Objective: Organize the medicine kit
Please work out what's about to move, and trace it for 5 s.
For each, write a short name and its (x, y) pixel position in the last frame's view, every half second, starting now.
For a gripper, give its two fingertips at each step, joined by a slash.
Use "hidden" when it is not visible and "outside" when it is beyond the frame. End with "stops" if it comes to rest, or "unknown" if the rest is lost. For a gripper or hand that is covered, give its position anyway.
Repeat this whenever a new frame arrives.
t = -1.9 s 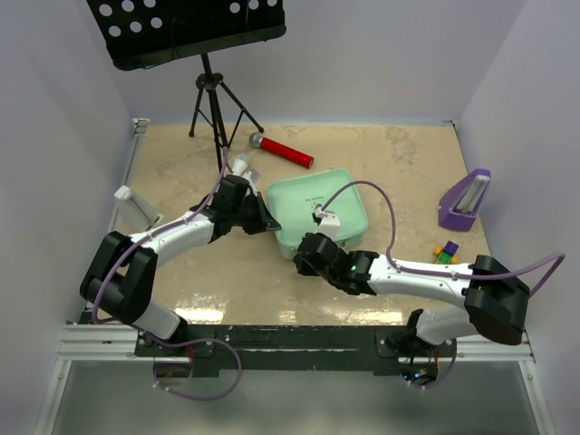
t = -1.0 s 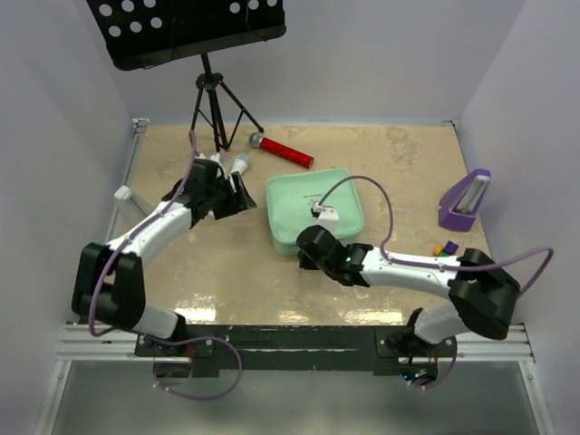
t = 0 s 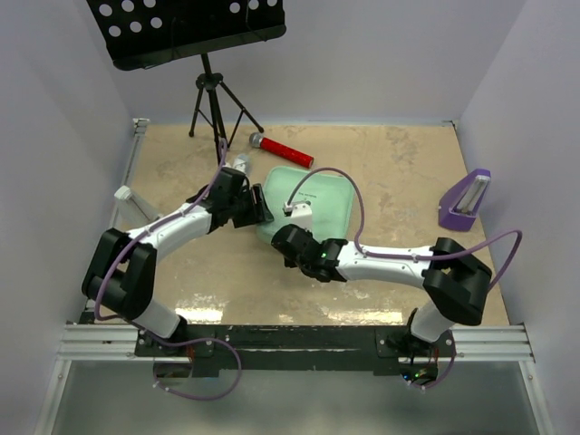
mint green medicine case: (305, 208) (305, 208) (304, 208) (299, 208) (295, 209) (291, 208) (297, 208) (298, 206) (298, 203) stops
robot's left gripper: (254, 221)/(270, 217) (245, 243)/(264, 236) (260, 256)/(279, 246) (260, 255)/(279, 244) (262, 240)/(263, 239) (250, 228)/(250, 228) (242, 228)/(258, 222) (252, 239)/(271, 230) (250, 240)/(266, 228) (240, 250)/(257, 238) (236, 240)/(253, 227)
robot's right gripper: (289, 251)/(289, 251) (291, 253)/(292, 253) (289, 251)/(290, 251) (282, 249)/(283, 249) (289, 254)/(289, 254) (302, 262)/(302, 262) (304, 265)/(305, 265) (292, 262)/(292, 262) (289, 260)/(290, 260) (283, 258)/(283, 258) (281, 258)/(282, 258)

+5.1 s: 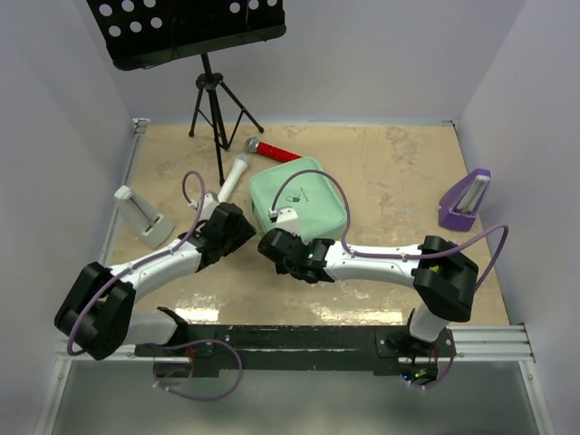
robot's left gripper: (235, 240)/(252, 227) (237, 233)/(254, 221) (245, 232)/(258, 223) (254, 221)/(254, 221) (255, 214)/(255, 214) (255, 213)/(258, 213) (226, 217)/(254, 212) (243, 238)/(271, 231) (255, 232)/(276, 227) (258, 229)/(276, 225) (228, 216)/(257, 209)
robot's right gripper: (281, 258)/(282, 258) (281, 258)/(282, 258) (281, 258)/(282, 258) (287, 257)/(288, 257) (331, 240)/(331, 240) (344, 232)/(345, 232) (317, 252)/(318, 252) (284, 262)/(284, 262) (297, 264)/(297, 264) (307, 258)/(308, 258) (302, 245)/(328, 245)

